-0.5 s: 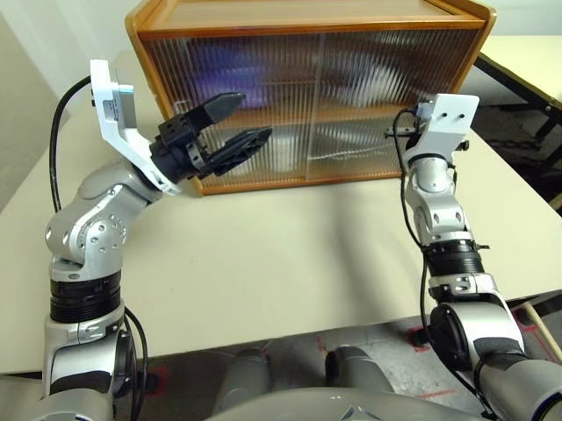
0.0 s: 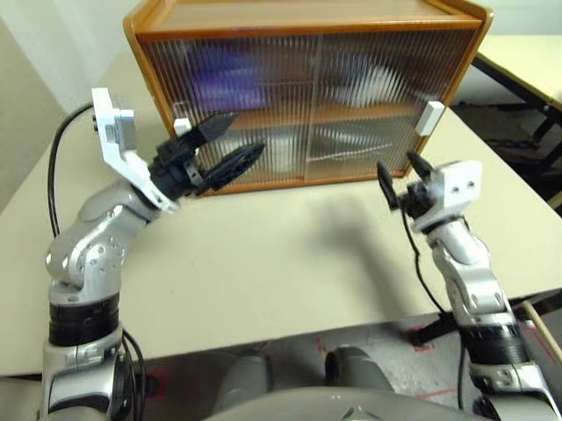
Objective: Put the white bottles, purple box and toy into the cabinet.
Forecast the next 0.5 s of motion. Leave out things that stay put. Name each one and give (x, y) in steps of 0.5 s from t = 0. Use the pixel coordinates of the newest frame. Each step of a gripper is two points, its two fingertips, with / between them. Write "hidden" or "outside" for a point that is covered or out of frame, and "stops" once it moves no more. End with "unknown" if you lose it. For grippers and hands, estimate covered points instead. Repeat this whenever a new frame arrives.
left gripper: (238, 113)/(265, 144) (165, 223)/(206, 225)
right gripper: (378, 161)/(408, 151) (395, 214)/(430, 204)

